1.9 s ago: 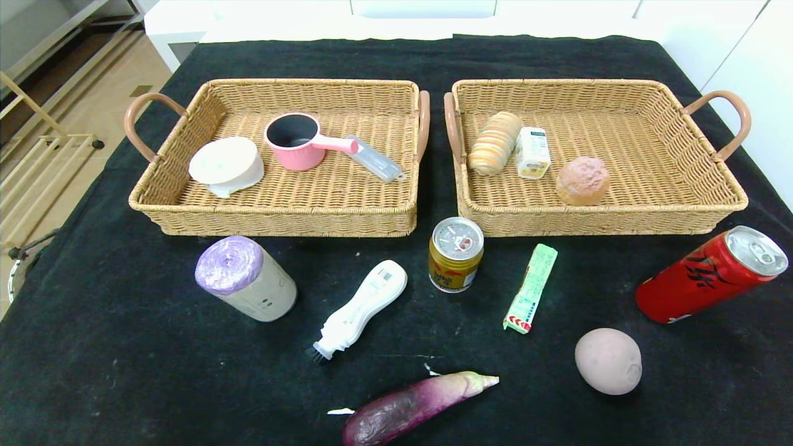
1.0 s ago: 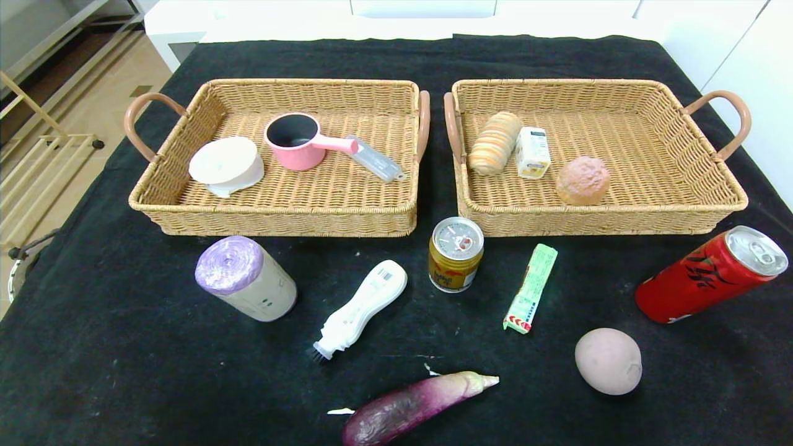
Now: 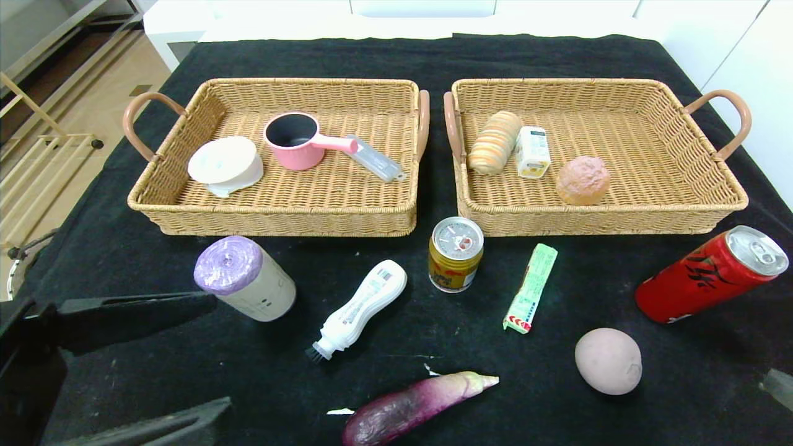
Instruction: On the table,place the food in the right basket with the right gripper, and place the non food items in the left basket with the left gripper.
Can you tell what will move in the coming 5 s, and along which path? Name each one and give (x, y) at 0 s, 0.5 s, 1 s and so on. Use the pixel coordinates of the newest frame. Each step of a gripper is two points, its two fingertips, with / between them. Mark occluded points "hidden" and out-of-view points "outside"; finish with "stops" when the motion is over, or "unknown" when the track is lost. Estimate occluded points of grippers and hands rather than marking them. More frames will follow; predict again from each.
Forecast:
red soda can: (710, 276) (710, 276) (710, 276) (710, 276) (710, 276) (710, 276) (710, 276) (710, 276) (710, 275) (710, 275) (712, 259)
left gripper: (217, 299)/(230, 400) (257, 307)/(284, 406) (297, 316)/(337, 412) (299, 316)/(340, 411) (294, 312)/(333, 408) (288, 308)/(326, 405) (282, 304)/(318, 403) (278, 302)/(313, 401) stops
right gripper: (760, 380)/(792, 328) (727, 377)/(766, 324) (694, 375)/(740, 319) (732, 401)/(783, 349) (717, 336)/(760, 292) (697, 290)/(737, 253) (676, 269)/(718, 241) (666, 263)/(707, 243) (673, 263)/(704, 246) (677, 263)/(701, 249) (681, 247)/(705, 232)

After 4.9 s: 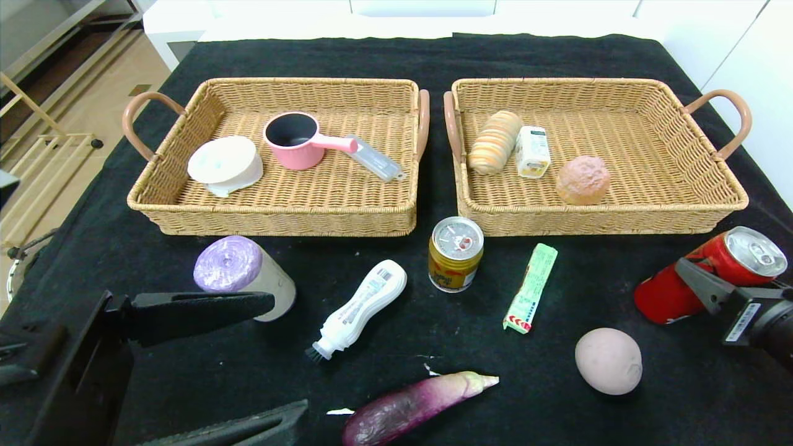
red soda can: (709, 276) (720, 211) (732, 146) (690, 105) (663, 109) (647, 119) stops
left gripper: (275, 300)/(307, 403) (274, 299)/(307, 400) (273, 298)/(306, 397) (271, 294)/(305, 392) (269, 293)/(303, 392) (268, 292)/(301, 393) (268, 292)/(301, 392) (268, 292)/(301, 392) (267, 292)/(300, 393) stops
right gripper: (677, 265)/(700, 250) (695, 196)/(717, 183) (714, 127)/(734, 117) (668, 89)/(688, 81) (641, 96)/(660, 87) (626, 108)/(645, 98) (623, 110)/(647, 99) (627, 118)/(662, 100) (645, 152)/(680, 140) (650, 227)/(677, 225) (637, 301)/(660, 303)

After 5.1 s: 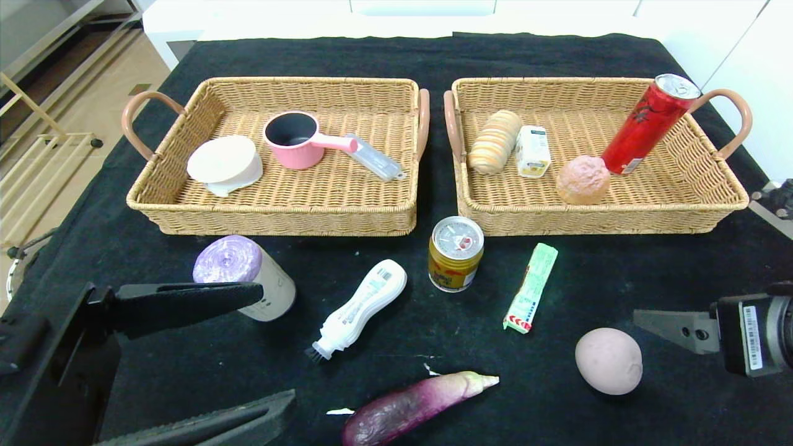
soft pale pink peach: (608, 361) (608, 361) (608, 361) (608, 361) (609, 363) (610, 365) (611, 368) (617, 358) (621, 340) (608, 274) (586, 212)
right gripper: (633, 317)/(657, 321) (598, 345)/(645, 349) (583, 353)/(643, 355) (569, 359)/(642, 361) (574, 361)/(636, 362) (583, 362)/(629, 363) (592, 363)/(622, 363) (600, 354)/(628, 354) (606, 337)/(632, 337) (596, 272)/(621, 272) (572, 211)/(598, 211)

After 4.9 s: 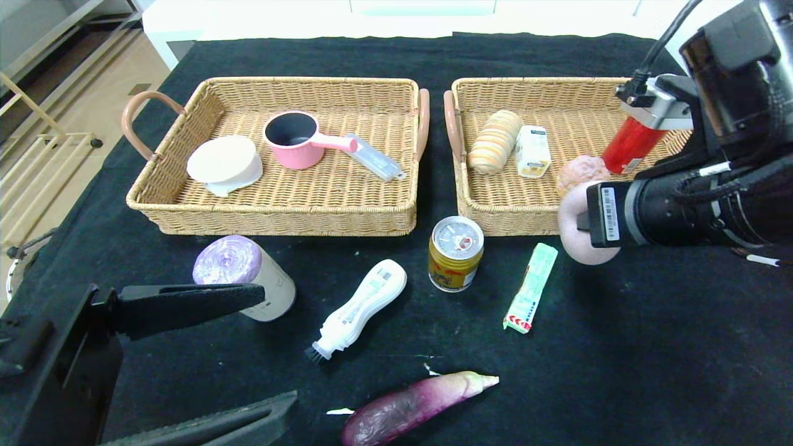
soft pale pink peach: (590, 223) (575, 182) (562, 154) (555, 159) (543, 164) (518, 177) (505, 183) stops
left gripper: (265, 292)/(296, 394) (265, 292)/(296, 393) (264, 290)/(295, 391) (262, 286)/(295, 383) (262, 282)/(297, 377) (261, 282)/(296, 375) (260, 281)/(295, 372) (258, 278)/(294, 366) stops
right gripper: (576, 222)/(602, 222) (562, 180)/(587, 180) (549, 152)/(575, 152) (539, 157)/(570, 157) (528, 158)/(570, 158) (519, 158)/(577, 160) (518, 167)/(583, 170) (525, 204)/(591, 209) (521, 242)/(587, 251) (508, 270)/(573, 280) (503, 282)/(567, 292)

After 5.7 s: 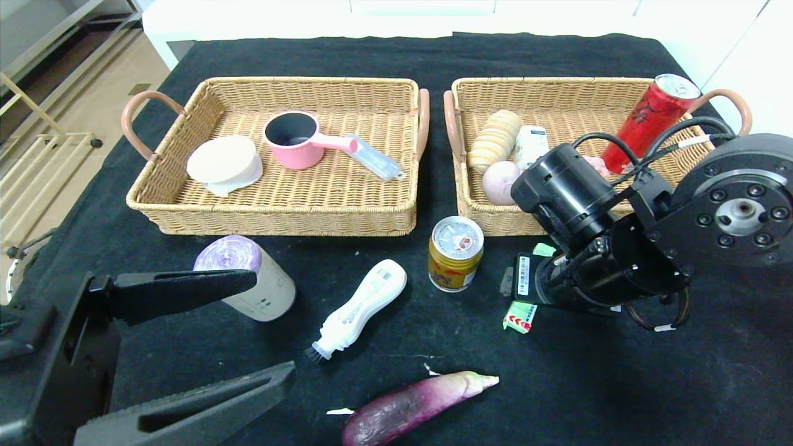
green candy pack: (530, 289) (535, 290) (537, 290) (536, 293) (550, 269) (568, 239) (567, 192) (561, 141) (555, 134) (548, 149) (544, 160)
left gripper: (256, 278)/(295, 364) (256, 278)/(295, 364) (255, 275)/(294, 358) (256, 276)/(296, 359) (256, 275)/(295, 359) (255, 274)/(294, 358) (253, 271)/(292, 352) (250, 266)/(291, 345) (246, 262)/(288, 338) (242, 257)/(284, 331) (240, 254)/(282, 326)
right gripper: (501, 287)/(564, 295) (521, 288)/(550, 292) (525, 289)/(548, 291) (524, 292)/(547, 294) (537, 265)/(561, 266) (553, 230)/(579, 230) (553, 188)/(578, 188) (548, 144)/(572, 144) (538, 134)/(568, 134) (526, 142)/(566, 143) (512, 148)/(561, 149)

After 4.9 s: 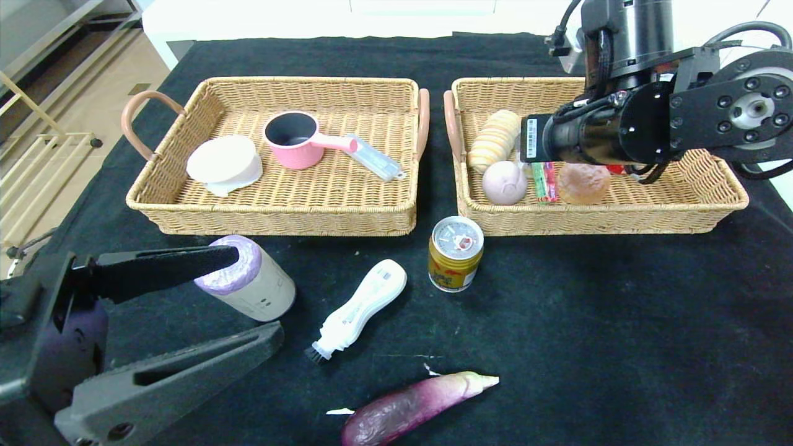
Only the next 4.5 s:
right gripper: (517, 147)/(564, 149) (498, 149)/(555, 150) (480, 150)/(546, 151) (449, 188)/(519, 190) (417, 232)/(488, 234) (411, 245)/(483, 247) (409, 251)/(482, 254) (402, 250)/(478, 254) (402, 252)/(478, 256) (417, 254)/(477, 257)

